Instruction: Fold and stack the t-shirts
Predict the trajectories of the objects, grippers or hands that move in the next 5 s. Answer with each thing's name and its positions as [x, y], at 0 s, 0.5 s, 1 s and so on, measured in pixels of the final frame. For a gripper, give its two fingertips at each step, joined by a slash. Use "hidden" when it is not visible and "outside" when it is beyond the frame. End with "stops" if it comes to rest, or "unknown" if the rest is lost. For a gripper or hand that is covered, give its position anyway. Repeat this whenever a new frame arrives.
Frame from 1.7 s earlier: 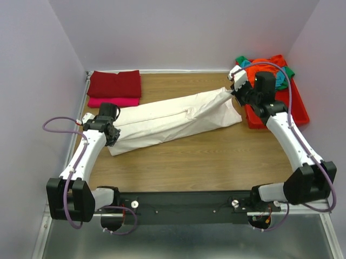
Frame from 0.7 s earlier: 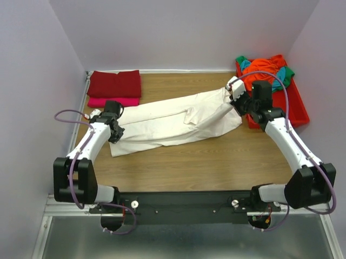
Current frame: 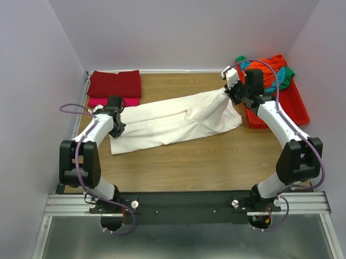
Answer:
robot's left gripper: [118, 135]/[118, 135] [117, 135]/[117, 135] [116, 136]/[116, 136] [117, 133]/[117, 133] [115, 132]/[117, 130] [112, 110]/[119, 105] [115, 104]/[128, 103] [118, 109]/[131, 110] [119, 113]/[132, 116] stops
robot's right gripper: [229, 95]/[229, 95] [226, 90]/[226, 90] [224, 90]/[224, 90] [223, 90]/[223, 90] [223, 90]/[223, 90] [221, 94]/[221, 94] [223, 116]/[223, 116] [229, 143]/[231, 135] [207, 116]/[212, 111] [202, 116]/[204, 115] [201, 102]/[201, 102]

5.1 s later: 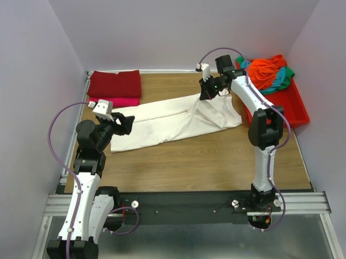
robot's left gripper: [120, 112]/[134, 116] [121, 113]/[134, 116] [121, 113]/[134, 116] [122, 113]/[135, 116] [122, 113]/[135, 116] [122, 113]/[135, 116] [122, 113]/[135, 116] [122, 113]/[135, 116] [122, 113]/[135, 116] [155, 124]/[164, 129] [170, 125]/[179, 130]
robot's right gripper: [200, 99]/[200, 99] [188, 104]/[188, 104] [187, 98]/[187, 98] [183, 100]/[183, 100] [179, 98]/[179, 98] [174, 100]/[174, 100] [173, 102]/[173, 102] [172, 104]/[172, 104] [177, 109]/[179, 101] [228, 116]/[232, 109] [230, 114]/[234, 109]

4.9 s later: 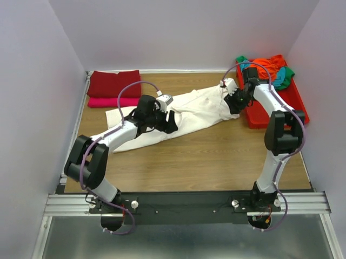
robot's left gripper: [169, 124]/[178, 128] [170, 125]/[179, 129] [167, 127]/[177, 131] [168, 132]/[175, 136] [166, 133]/[174, 138] [165, 133]/[175, 138] [163, 130]/[173, 135] [178, 94]/[181, 95] [190, 108]/[191, 108] [186, 115]/[186, 115] [191, 101]/[192, 101]
robot's right gripper: [230, 113]/[235, 108] [230, 117]/[233, 113] [233, 117]/[233, 117] [235, 119]/[235, 119] [240, 120]/[240, 120] [243, 121]/[243, 121] [241, 123]/[247, 118] [227, 117]/[231, 113] [225, 124]/[229, 121] stops

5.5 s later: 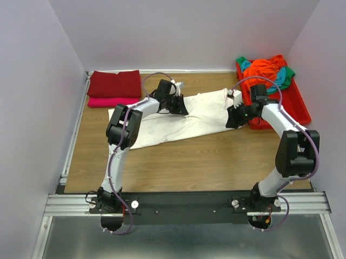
white t-shirt: [175, 119] [175, 119] [175, 119] [175, 119] [175, 120] [175, 122] [173, 127] [169, 138] [167, 138] stops
robot's left gripper: [187, 114]/[188, 114] [183, 110]/[185, 111] [131, 76]/[146, 80] [87, 113]/[107, 109] [71, 121]/[89, 114] [69, 122]/[87, 114] [69, 122]/[88, 114] [102, 103]/[123, 103] [175, 90]/[183, 95] [182, 100]/[189, 104] [182, 105]/[185, 107]
robot's right gripper: [226, 126]/[230, 123] [225, 127]/[229, 123] [210, 118]/[213, 113] [163, 146]/[162, 135] [134, 152]/[133, 142] [128, 147]/[128, 147] [137, 175]/[137, 175] [168, 156]/[165, 143] [225, 123]/[233, 116] [224, 126]/[231, 119] [224, 126]/[230, 119]

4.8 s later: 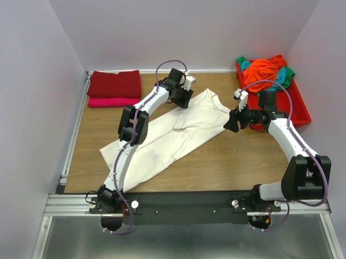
white t-shirt: [166, 138] [166, 138] [157, 129] [155, 127] [155, 127] [155, 127] [167, 128] [180, 130] [186, 132] stops
robot's left gripper: [180, 104]/[187, 108] [183, 105]/[183, 105] [156, 89]/[159, 89] [138, 68]/[153, 73] [95, 110]/[117, 109] [85, 110]/[108, 107] [87, 109]/[109, 107] [114, 102]/[134, 106] [144, 115]/[157, 121] [151, 110]/[165, 128] [164, 129]/[173, 143]
robot's right gripper: [224, 126]/[230, 119] [224, 126]/[230, 119] [224, 126]/[230, 119] [204, 154]/[203, 141] [164, 176]/[157, 166] [151, 171]/[148, 167] [169, 169]/[169, 169] [211, 166]/[210, 165] [226, 153]/[224, 144] [211, 161]/[212, 147] [207, 176]/[204, 160]

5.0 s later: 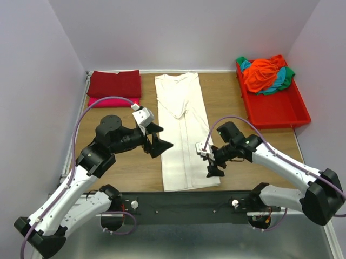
robot's left gripper: [164, 129]/[173, 143] [168, 164]/[178, 173] [173, 184]/[183, 195] [172, 193]/[181, 205] [173, 185]/[179, 193] [170, 158]/[182, 163] [153, 133]/[163, 133] [156, 132]/[162, 131] [161, 129]/[165, 128] [160, 128]/[165, 128] [164, 123]/[164, 123]
robot's right gripper: [207, 176]/[204, 160] [208, 181]/[203, 167] [211, 181]/[206, 166] [215, 177]/[211, 163] [218, 173]/[215, 159] [216, 165]/[217, 154] [208, 139]/[216, 134] [206, 130]/[212, 128] [204, 124]/[207, 124] [205, 124]/[206, 123] [205, 120]/[205, 120]

